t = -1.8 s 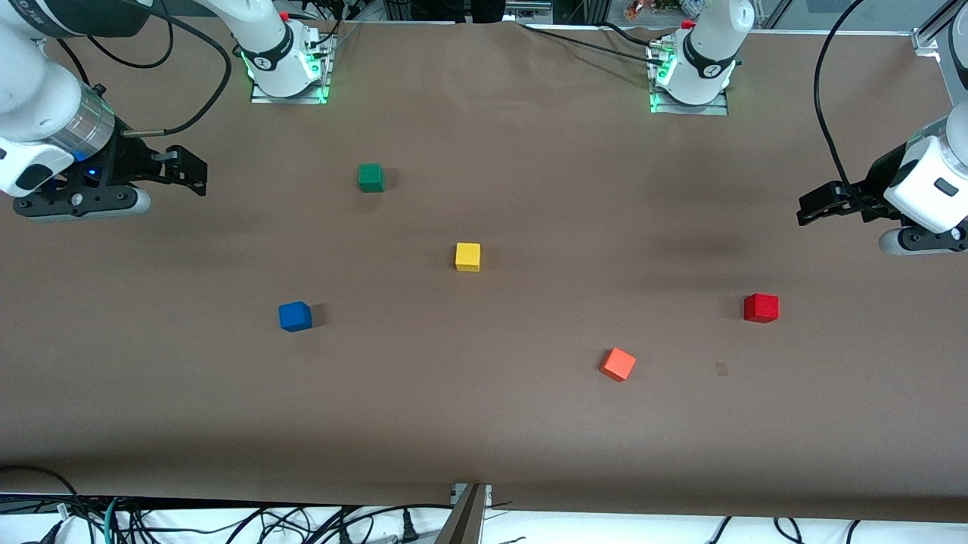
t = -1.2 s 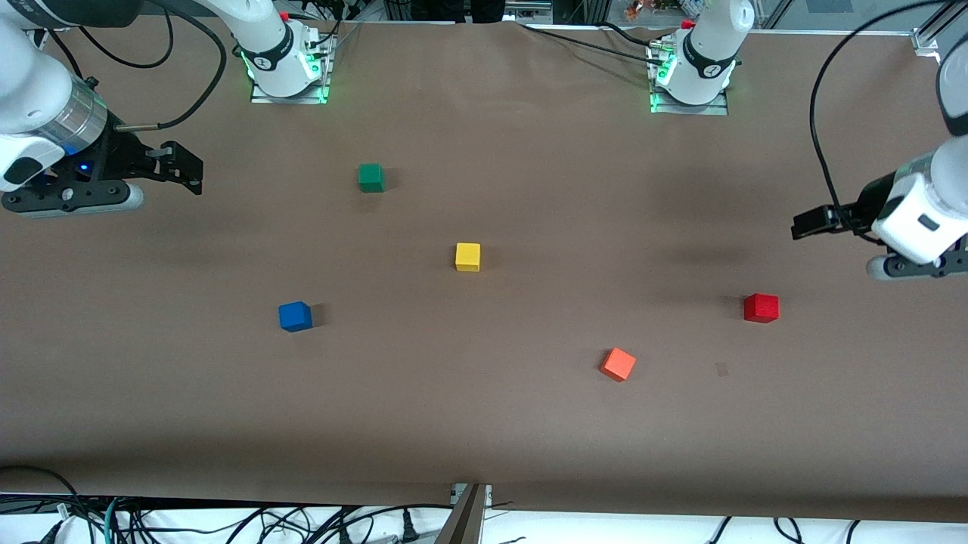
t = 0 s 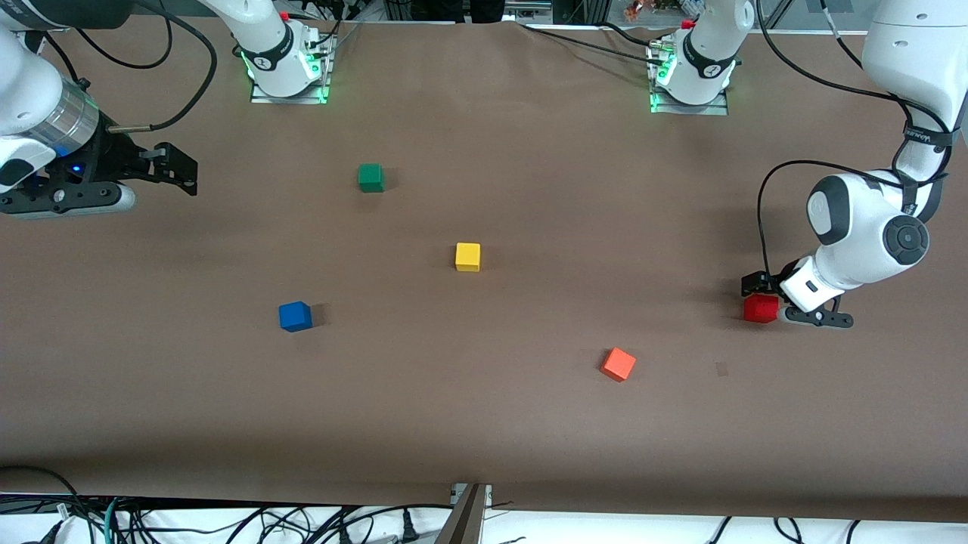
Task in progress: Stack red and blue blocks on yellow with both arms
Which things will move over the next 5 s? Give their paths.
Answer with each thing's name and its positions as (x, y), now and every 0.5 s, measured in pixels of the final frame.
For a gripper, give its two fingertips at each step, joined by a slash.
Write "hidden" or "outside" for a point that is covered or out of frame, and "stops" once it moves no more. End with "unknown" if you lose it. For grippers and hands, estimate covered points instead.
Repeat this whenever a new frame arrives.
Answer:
red block: (761, 308) (761, 308) (761, 308) (757, 311) (690, 302) (615, 284) (540, 264) (484, 250) (477, 251) (469, 250) (467, 249)
robot's left gripper: (744, 292)/(784, 298) (743, 298)/(783, 304) (745, 300)/(777, 305) (749, 303)/(772, 307) (686, 295)/(710, 299) (566, 263)/(592, 264) (499, 247)/(524, 250) (472, 237)/(495, 240) (464, 243)/(488, 244) (457, 238)/(481, 239) (456, 239)/(479, 239)
robot's right gripper: (130, 196)/(192, 191) (131, 196)/(193, 191) (131, 196)/(193, 191) (132, 196)/(194, 191) (132, 196)/(195, 191) (133, 196)/(195, 191) (131, 196)/(193, 191) (127, 197)/(189, 193) (120, 202)/(181, 200) (109, 208)/(168, 207) (106, 209)/(166, 208)

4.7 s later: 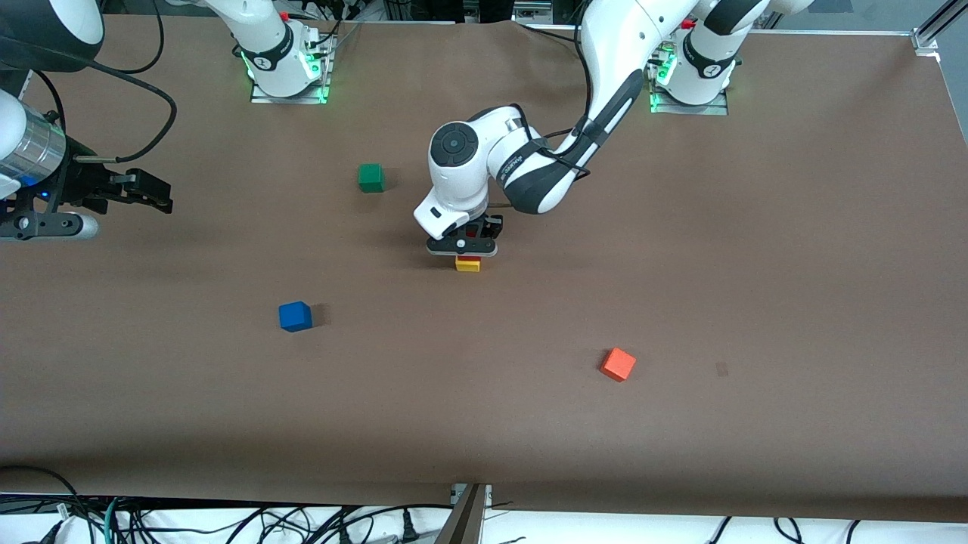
blue block: (295, 316) (295, 316) (295, 316) (295, 316) (295, 316) (295, 316) (298, 315) (335, 289) (401, 238) (439, 221) (456, 229)
robot's left gripper: (457, 238)/(480, 239) (456, 239)/(479, 240) (450, 242)/(481, 242) (453, 255)/(495, 253) (525, 307)/(574, 301) (649, 322)/(704, 319) (775, 294)/(834, 290) (820, 226)/(881, 221) (815, 226)/(875, 222) (821, 229)/(881, 224) (822, 233)/(882, 228)
robot's right gripper: (109, 208)/(168, 208) (109, 214)/(168, 213) (172, 277)/(220, 269) (242, 314)/(282, 306) (264, 317)/(303, 309) (274, 316)/(308, 310) (284, 316)/(306, 312) (313, 289)/(337, 288) (391, 232)/(416, 235) (426, 216)/(452, 217) (440, 231)/(465, 230)

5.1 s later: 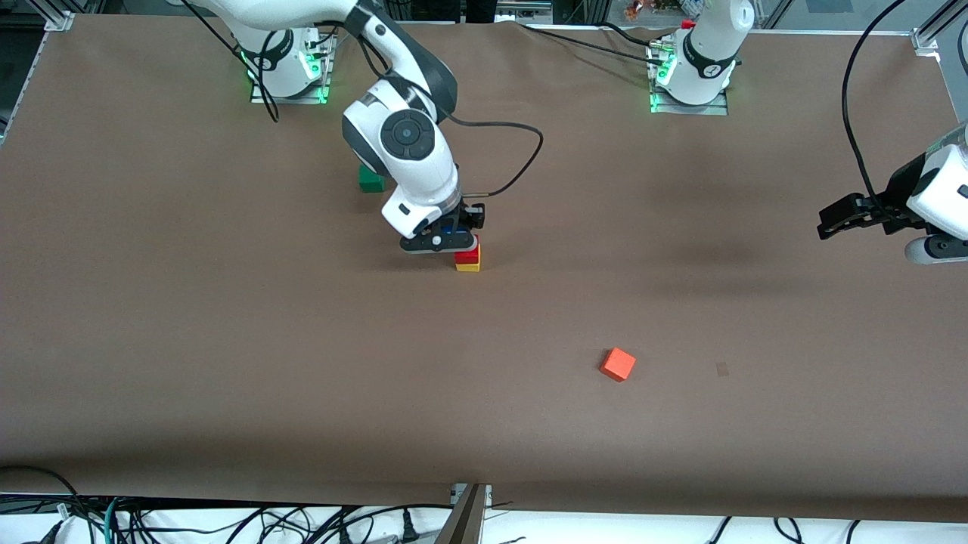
robot's right gripper: (441, 233)/(466, 232) (448, 239)/(473, 238) (451, 237)/(476, 236) (454, 237)/(478, 237) (458, 237)/(483, 237) (455, 240)/(480, 240) (454, 240)/(478, 240) (442, 241)/(477, 242) (431, 245)/(470, 247) (387, 258)/(435, 264) (305, 224)/(358, 228)

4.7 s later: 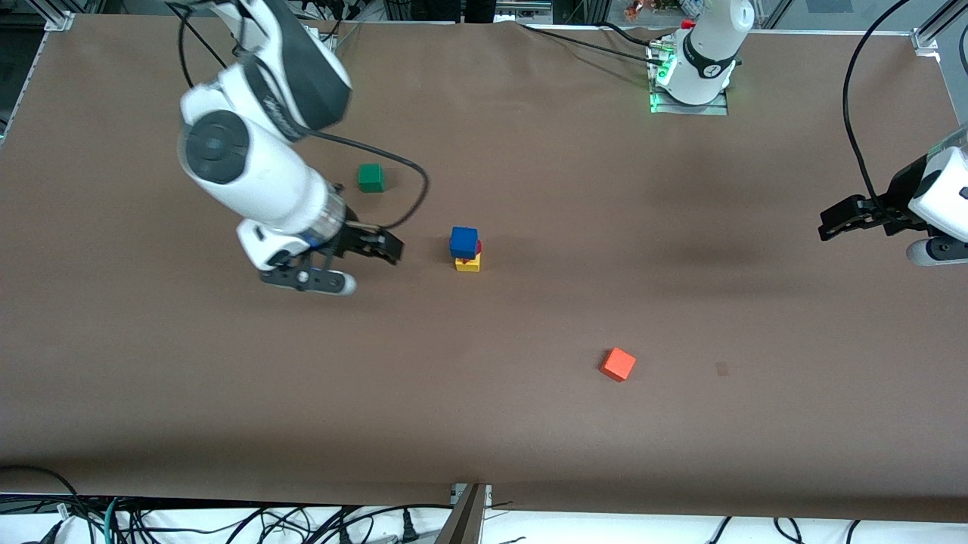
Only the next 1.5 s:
robot's right gripper: (346, 254)/(394, 260) (253, 196)/(310, 199) (184, 173)/(242, 174) (169, 164)/(226, 164)

